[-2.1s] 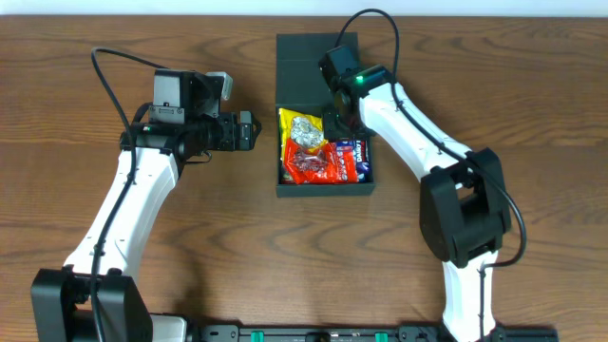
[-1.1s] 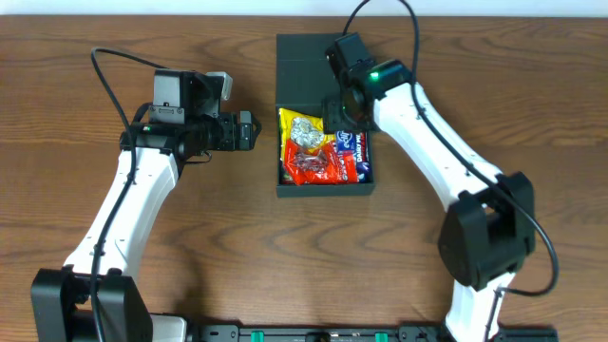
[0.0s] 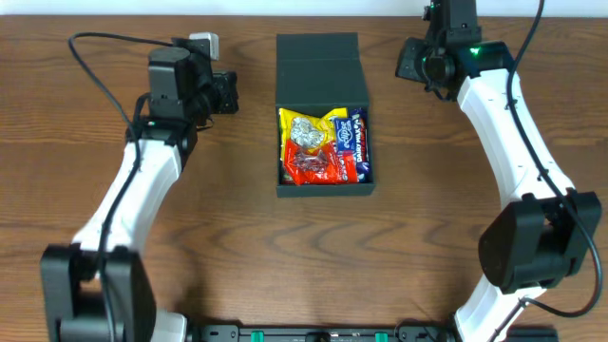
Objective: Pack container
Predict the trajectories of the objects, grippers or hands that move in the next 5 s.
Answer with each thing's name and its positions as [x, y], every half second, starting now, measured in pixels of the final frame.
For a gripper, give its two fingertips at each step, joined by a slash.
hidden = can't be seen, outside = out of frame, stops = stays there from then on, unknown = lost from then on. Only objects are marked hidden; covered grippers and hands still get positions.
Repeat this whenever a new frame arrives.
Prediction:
dark green box with hinged lid: [324, 115] [324, 115] [324, 115] [324, 115] [322, 113] [323, 104] [324, 107] [324, 142] stops
left gripper: [236, 79]/[236, 85] [242, 64]/[242, 67] [261, 81]/[261, 85] [275, 89]/[275, 93] [275, 86]/[275, 90] [275, 75]/[275, 79] [278, 67]/[278, 70] [280, 66]/[280, 68] [272, 92]/[272, 95] [256, 155]/[249, 152] [241, 218]/[226, 209]
right gripper: [401, 73]/[402, 66] [374, 87]/[374, 84] [368, 94]/[368, 90] [367, 93]/[367, 89] [366, 86]/[366, 82] [369, 75]/[369, 69] [367, 66]/[367, 58] [354, 61]/[354, 57] [372, 67]/[372, 65] [390, 139]/[399, 136] [408, 210]/[425, 206]

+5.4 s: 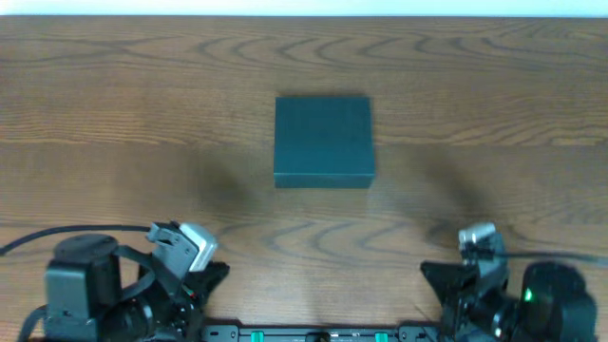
left gripper: [229, 268]/[207, 255] [248, 274]/[218, 256] [264, 279]/[226, 257] [224, 224]/[173, 215] [209, 218]/[158, 219] stops
right gripper: [422, 267]/[447, 263] [404, 280]/[439, 272] [390, 291]/[432, 278] [390, 291]/[432, 278] [390, 291]/[432, 278] [390, 291]/[432, 278] [390, 291]/[432, 278] [392, 274]/[437, 259] [386, 262]/[432, 245] [376, 253]/[421, 234] [376, 253]/[421, 234]

